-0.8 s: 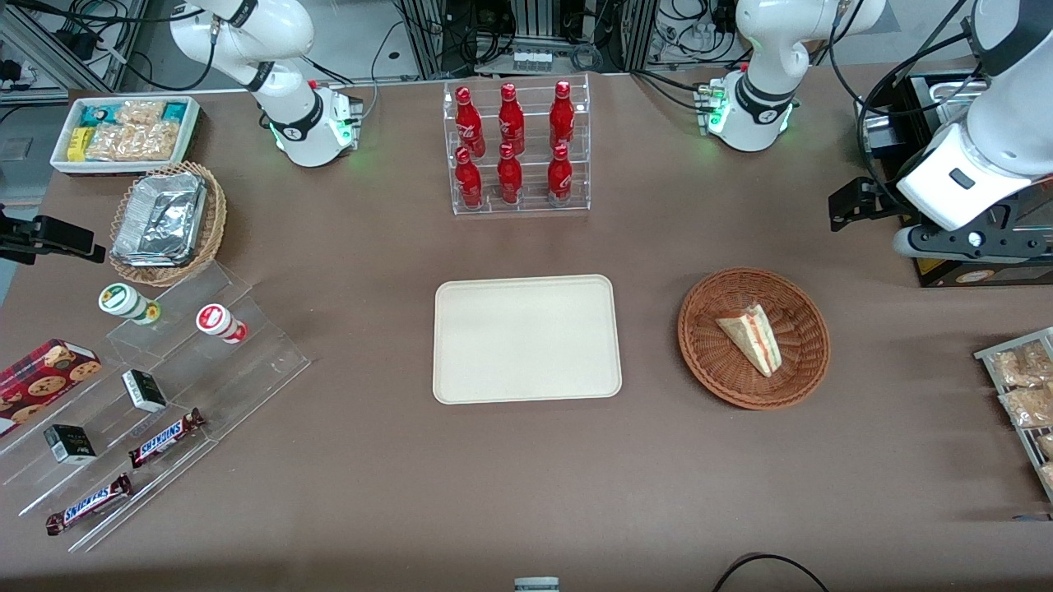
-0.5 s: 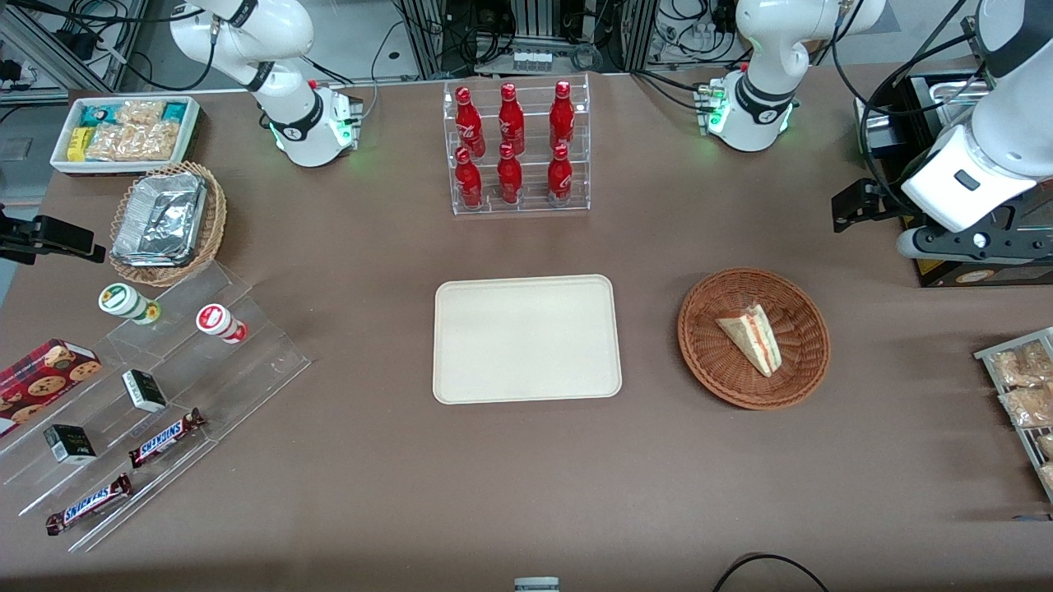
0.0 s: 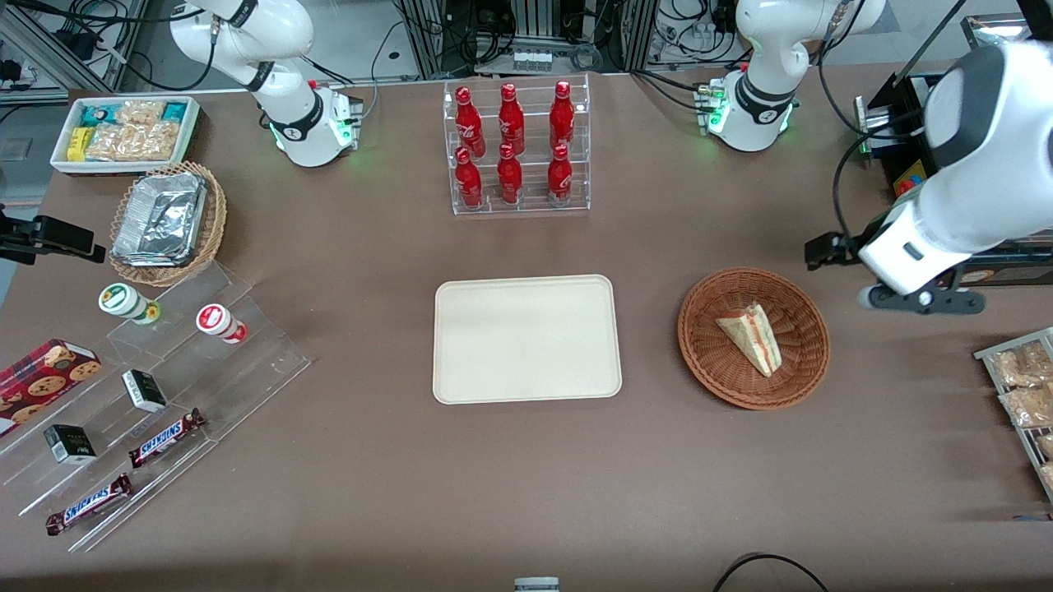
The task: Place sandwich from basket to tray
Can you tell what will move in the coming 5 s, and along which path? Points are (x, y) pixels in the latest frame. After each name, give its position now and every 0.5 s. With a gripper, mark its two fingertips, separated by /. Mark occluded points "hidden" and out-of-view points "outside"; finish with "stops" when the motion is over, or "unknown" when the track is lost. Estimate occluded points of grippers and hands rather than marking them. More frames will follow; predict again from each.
triangular sandwich: (752, 339) (752, 339) (752, 339) (752, 339) (752, 339) (751, 339) (750, 340) (748, 340) (702, 341) (619, 339) (543, 330)
gripper: (814, 263)/(877, 266) (784, 293)/(839, 293) (762, 308)/(808, 294) (738, 318)/(777, 294) (743, 326)/(777, 298) (736, 337)/(766, 308) (747, 329)/(760, 317) (766, 326)/(773, 321) (697, 321)/(706, 317) (617, 321)/(625, 318) (541, 305)/(549, 303)

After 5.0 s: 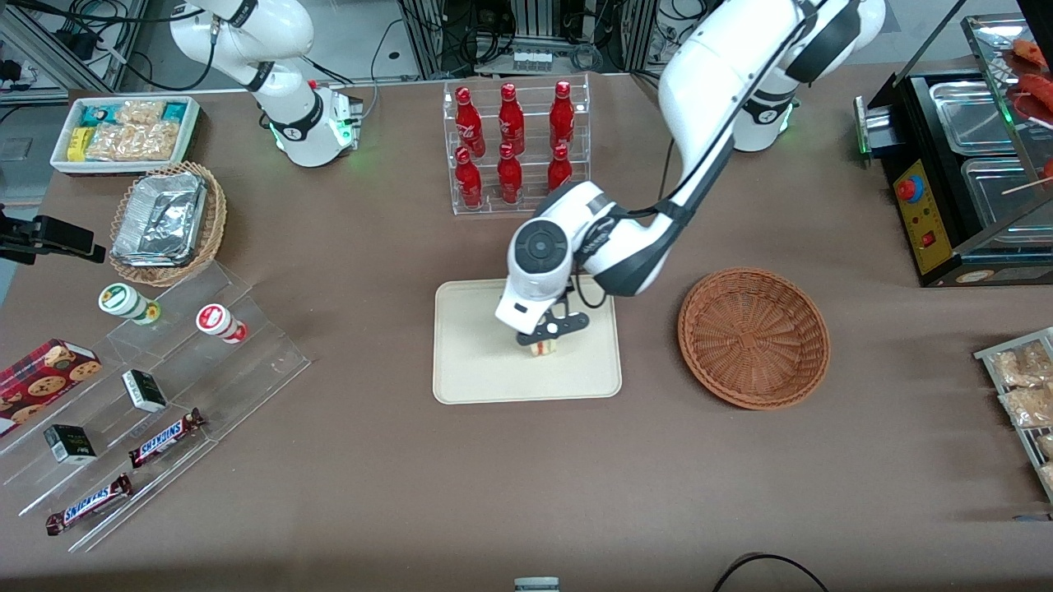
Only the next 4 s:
gripper: (536, 304)/(544, 302) (524, 316)/(532, 313) (528, 324)/(535, 321) (518, 330)/(537, 323) (505, 327)/(549, 310) (540, 315)/(589, 299) (643, 336)/(699, 327) (743, 294)/(805, 295) (843, 235)/(911, 237)

